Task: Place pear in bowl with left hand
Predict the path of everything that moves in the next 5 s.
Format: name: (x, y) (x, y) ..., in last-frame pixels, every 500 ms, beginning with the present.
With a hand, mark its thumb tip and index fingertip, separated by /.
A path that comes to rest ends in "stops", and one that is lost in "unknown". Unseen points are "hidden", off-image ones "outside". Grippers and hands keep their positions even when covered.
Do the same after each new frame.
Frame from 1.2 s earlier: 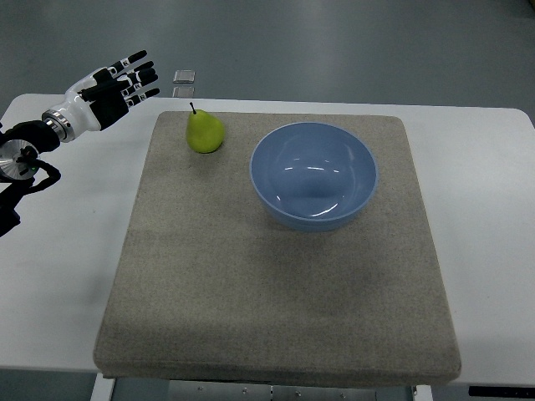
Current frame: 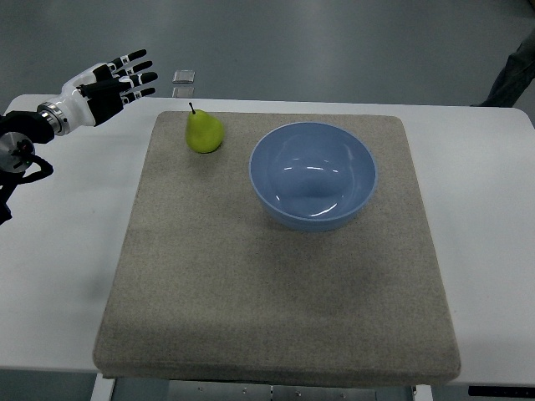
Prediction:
green pear: (205, 132) (205, 132) (205, 132) (205, 132) (205, 132) (205, 132) (205, 134) (200, 132) (192, 120) (236, 133) (280, 146)
black and white five-fingered robot hand: (135, 82)/(145, 52) (147, 100)/(156, 61) (158, 119)/(167, 69) (171, 134)/(182, 80) (185, 146)/(199, 92) (200, 158)/(216, 104) (201, 160)/(217, 112) (198, 157)/(213, 116) (188, 147)/(208, 105) (226, 160)/(257, 119) (263, 172)/(306, 134)

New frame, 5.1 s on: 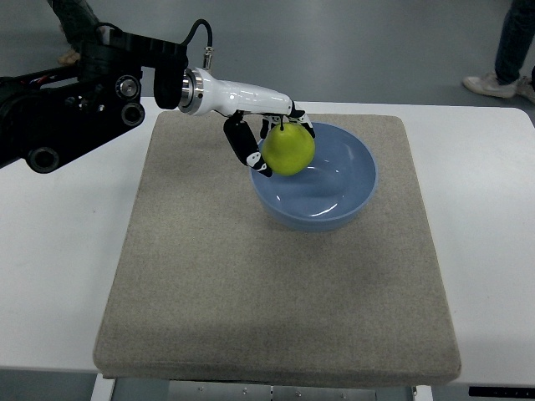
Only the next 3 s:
green pear: (288, 149) (297, 160) (305, 169) (310, 174) (314, 180) stops
black and white five-fingered robot hand: (270, 175)/(314, 136) (280, 185)/(322, 148) (279, 174)/(314, 132) (265, 134)/(284, 79) (251, 94)/(254, 25) (204, 92)/(191, 44) (160, 97)/(175, 61)

